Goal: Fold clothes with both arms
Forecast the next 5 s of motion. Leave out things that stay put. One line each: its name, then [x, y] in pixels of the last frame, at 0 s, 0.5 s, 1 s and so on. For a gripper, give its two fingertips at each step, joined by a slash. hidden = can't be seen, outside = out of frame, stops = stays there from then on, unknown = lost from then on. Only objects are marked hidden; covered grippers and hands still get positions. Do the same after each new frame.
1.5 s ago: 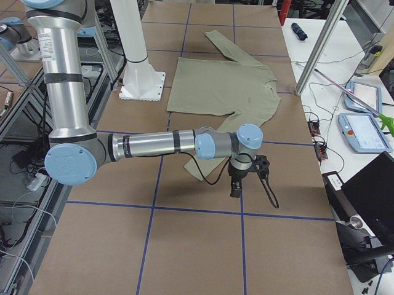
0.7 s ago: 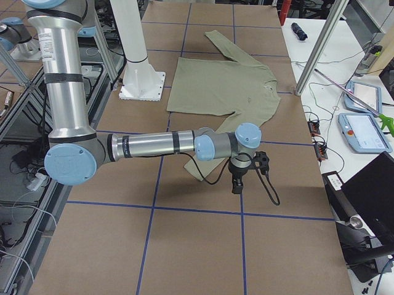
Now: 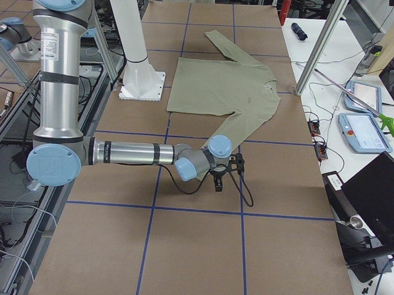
olive green long-sleeve shirt: [225, 93] [225, 93] [225, 93] [225, 93] [226, 92] [226, 92] [225, 90] [225, 88] [224, 86] stops
robot's right gripper: [215, 169]/[217, 187] [207, 169]/[207, 186] [206, 171]/[205, 184] [204, 172]/[203, 185] [203, 178]/[203, 179] [205, 165]/[205, 165] [221, 131]/[221, 131] [241, 93]/[241, 93] [251, 59]/[251, 59] [244, 51]/[244, 51] [236, 49]/[236, 50]

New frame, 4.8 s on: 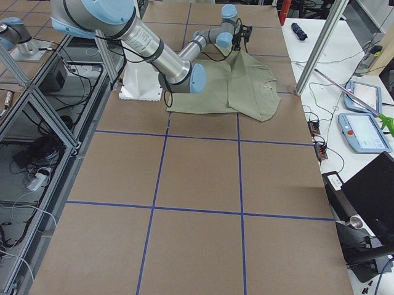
robot's left gripper: outside outside outside outside outside outside/[231, 1] [229, 9]/[227, 13] [223, 17]/[221, 21] [220, 23]/[218, 27] [217, 28]/[215, 31] [215, 30]/[213, 33]
robot's right gripper: [238, 50]/[238, 50] [234, 49]/[234, 49] [236, 48]/[236, 48] [237, 46]/[237, 47] [240, 42]/[239, 45] [245, 38]/[242, 48] [257, 60]/[253, 72] [263, 82]/[258, 95] [263, 88]/[258, 101] stops

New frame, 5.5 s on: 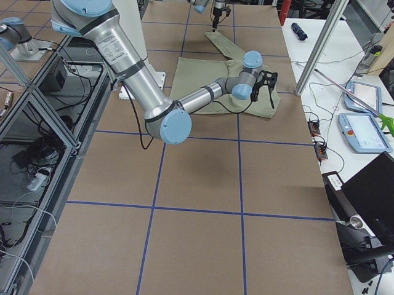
robot's left gripper: [215, 30]/[213, 33] [214, 31]/[213, 34] [214, 33]/[214, 33] [215, 33]/[215, 34] [215, 32]/[214, 34] [215, 32]/[214, 34] [215, 31]/[213, 34] [215, 31]/[213, 34] [214, 33]/[214, 34] [216, 33]/[216, 33] [225, 34]/[225, 34]

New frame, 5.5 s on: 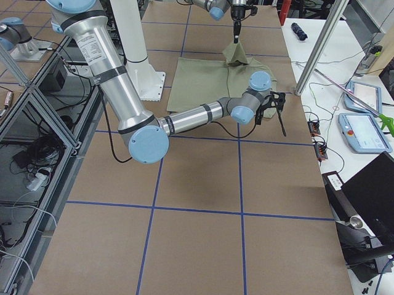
robot's left gripper: [234, 44]/[235, 44] [238, 71]/[238, 71] [237, 84]/[237, 84] [240, 91]/[241, 91] [236, 86]/[239, 85] [231, 69]/[233, 68] [229, 56]/[230, 54] [227, 53]/[229, 51] stops
robot's right gripper: [263, 106]/[260, 122] [263, 111]/[260, 127] [265, 114]/[262, 130] [265, 114]/[262, 130] [258, 105]/[256, 121] [230, 94]/[225, 108] [194, 95]/[188, 106] [176, 98]/[169, 108] [173, 102]/[166, 111] [173, 104]/[166, 113] [170, 110]/[170, 111]

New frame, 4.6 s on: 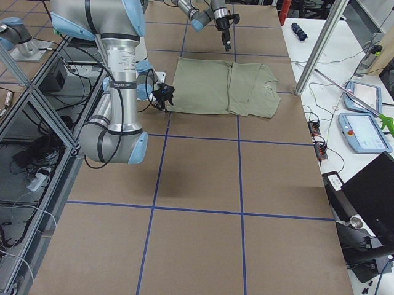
robot's left gripper: [228, 53]/[229, 50] [227, 53]/[229, 51] [215, 55]/[218, 55] [195, 54]/[197, 58] [184, 56]/[187, 60] [181, 57]/[184, 62] [180, 58]/[182, 62] [180, 60]/[180, 62] [176, 58]/[176, 58] [164, 54]/[165, 54] [178, 49]/[178, 49]
robot's right gripper: [172, 105]/[167, 112] [170, 110]/[170, 110] [170, 105]/[170, 105] [171, 101]/[170, 102] [171, 101]/[170, 102] [171, 101]/[171, 101] [171, 101]/[171, 101] [171, 100]/[171, 101] [171, 99]/[170, 99] [167, 96]/[166, 97] [176, 92]/[175, 92]

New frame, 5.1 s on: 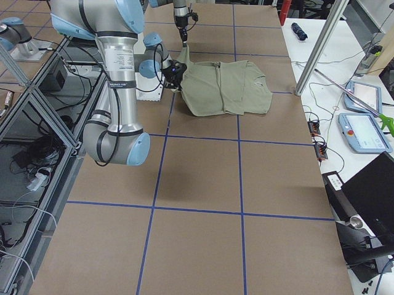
olive green long-sleeve shirt: [223, 87] [232, 87] [235, 87] [237, 87] stops
robot's left gripper: [185, 48]/[185, 48] [213, 48]/[213, 48] [230, 44]/[230, 44] [240, 47]/[240, 48] [247, 53]/[247, 53] [248, 53]/[249, 54] [249, 52]/[250, 54] [250, 49]/[251, 51] [250, 48]/[251, 48] stops
robot's right gripper: [181, 90]/[181, 91] [209, 92]/[209, 93] [237, 98]/[236, 98] [254, 102]/[253, 103] [258, 108]/[258, 108] [259, 111]/[259, 112] [262, 107]/[259, 112] [256, 97]/[250, 108] [233, 101]/[226, 112] [223, 105]/[216, 115] [219, 112]/[218, 114]

